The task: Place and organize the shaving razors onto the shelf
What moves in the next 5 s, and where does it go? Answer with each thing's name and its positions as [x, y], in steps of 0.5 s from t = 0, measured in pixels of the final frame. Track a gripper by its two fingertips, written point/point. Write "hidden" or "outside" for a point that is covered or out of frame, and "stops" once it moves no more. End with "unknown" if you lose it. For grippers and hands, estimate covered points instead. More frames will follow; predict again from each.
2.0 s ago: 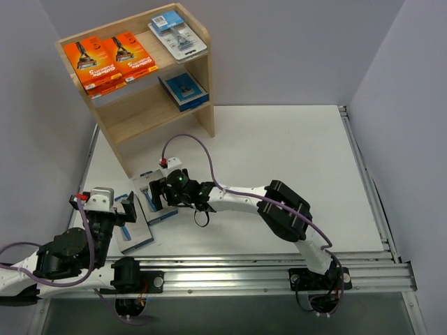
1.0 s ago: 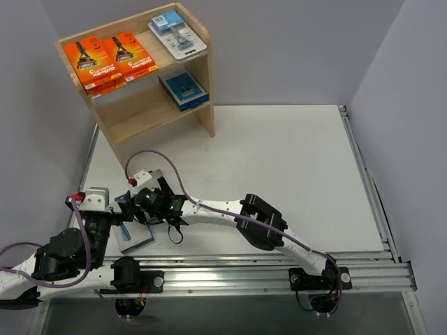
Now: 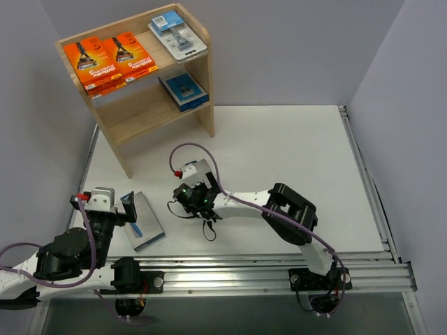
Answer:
blue and grey razor box: [202, 185] [226, 180] [241, 178] [255, 177] [268, 175] [272, 175] [272, 176] [269, 178] [267, 177] [252, 173] [247, 172]
robot's left gripper: [101, 187]/[132, 191] [109, 185]/[140, 191] [117, 181]/[148, 188] [132, 177]/[163, 186] [147, 175]/[176, 186] [153, 171]/[180, 183] [160, 166]/[186, 179] [160, 162]/[186, 174] [153, 166]/[179, 177] stops
robot's right gripper: [193, 199]/[215, 188] [216, 191]/[240, 187] [249, 174]/[265, 182] [263, 177]/[274, 188] [271, 178]/[281, 191] [279, 177]/[291, 188] [292, 187]/[307, 202] [298, 186]/[305, 192] [290, 192]/[291, 193] [249, 184]/[250, 185] [275, 163]/[279, 167]

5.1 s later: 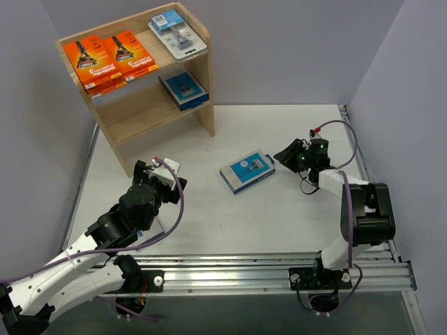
blue and grey razor box: [247, 172] [246, 172] [246, 172] [244, 174] [235, 184] [221, 198] [212, 205] [206, 208] stops
robot's right gripper: [275, 157]/[280, 161] [271, 157]/[275, 160] [268, 156]/[272, 159] [268, 161]/[269, 162] [259, 174]/[260, 174] [245, 189]/[248, 191] [238, 203]/[241, 205] [228, 220]/[231, 221] [227, 217]/[232, 218] [232, 220]/[237, 221] [231, 219]/[235, 220]

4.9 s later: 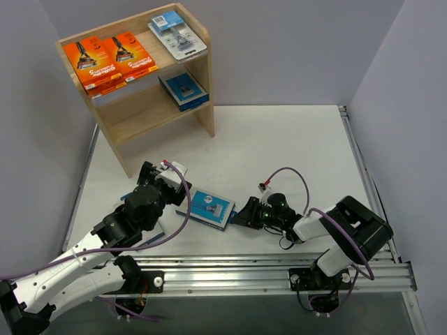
blue and grey razor box: [205, 209] [204, 208] [203, 208] [200, 205] [197, 194] [198, 185] [210, 163] [195, 129] [160, 127] [144, 121] [145, 118]
robot's left gripper: [157, 167]/[181, 179] [157, 167]/[181, 180] [158, 167]/[182, 180] [150, 166]/[176, 178] [140, 165]/[167, 175] [138, 164]/[165, 173] [123, 172]/[151, 172] [98, 184]/[126, 176] [86, 188]/[114, 177] [88, 187]/[116, 177] [91, 186]/[119, 177]
robot's right gripper: [232, 220]/[236, 221] [230, 215]/[233, 217] [230, 212]/[231, 213] [227, 206]/[228, 206] [222, 193]/[222, 193] [218, 184]/[219, 184] [211, 157]/[212, 158] [196, 123]/[197, 124] [162, 119]/[163, 120] [144, 114]/[145, 114] [146, 110]/[146, 110]

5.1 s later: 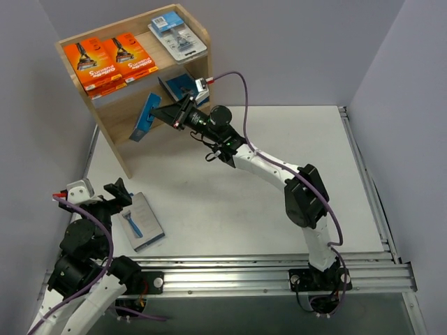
blue and grey razor box: [145, 117] [154, 117] [153, 120] [153, 119] [152, 116] [152, 112] [152, 108] [153, 105] [154, 103] stops
robot's left gripper: [92, 186]/[120, 177] [93, 185]/[122, 177] [96, 185]/[124, 177] [97, 184]/[125, 177] [98, 184]/[126, 177] [100, 184]/[128, 177] [102, 183]/[130, 177] stops
robot's right gripper: [151, 110]/[152, 110] [174, 116]/[174, 117] [176, 127]/[176, 128] [173, 132]/[174, 133] [170, 128]/[170, 129] [166, 126]/[166, 127] [163, 123]/[164, 124] [164, 123]/[165, 124] [166, 120]/[167, 121] [167, 118]/[167, 119] [168, 117]/[169, 118]

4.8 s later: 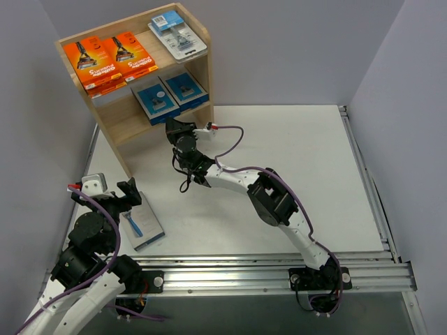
blue and grey razor box: [140, 221] [140, 221] [140, 221] [140, 221] [140, 221] [140, 221] [139, 221] [138, 221] [151, 218] [175, 213] [200, 209]
robot's left gripper: [104, 183]/[132, 177] [104, 183]/[132, 177] [105, 183]/[133, 178] [108, 182]/[137, 178] [108, 182]/[136, 178] [100, 185]/[128, 178] [90, 188]/[119, 179] [89, 188]/[118, 179] [90, 188]/[119, 179] [99, 185]/[127, 179] [138, 175]/[166, 179]
robot's right gripper: [168, 117]/[168, 118] [168, 117]/[169, 118] [168, 116]/[169, 118] [169, 116]/[174, 123] [175, 119]/[185, 132] [179, 127]/[192, 135] [151, 209]/[164, 202] [148, 228]/[157, 222] [164, 220]/[169, 217] [200, 210]/[205, 209] [217, 211]/[224, 211]

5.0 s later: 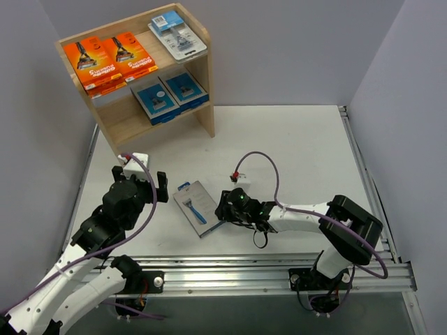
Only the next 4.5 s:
blue and grey razor box: [200, 209] [203, 209] [204, 209] [204, 209] [204, 209] [206, 208] [205, 205] [193, 206] [182, 209] [177, 210]
robot's left gripper: [138, 175]/[166, 179] [157, 187]/[178, 186] [174, 209]/[174, 209] [176, 221]/[176, 221] [182, 219]/[182, 219] [187, 212]/[187, 212] [199, 193]/[199, 193] [219, 198]/[219, 198] [208, 192]/[208, 192] [168, 196]/[168, 196]
robot's right gripper: [217, 211]/[224, 211] [231, 201]/[237, 202] [229, 189]/[230, 189] [219, 193]/[221, 193] [217, 196]/[218, 196] [217, 201]/[219, 201] [218, 202]/[220, 202] [207, 205]/[212, 205] [212, 206]/[218, 206] [195, 200]/[201, 200]

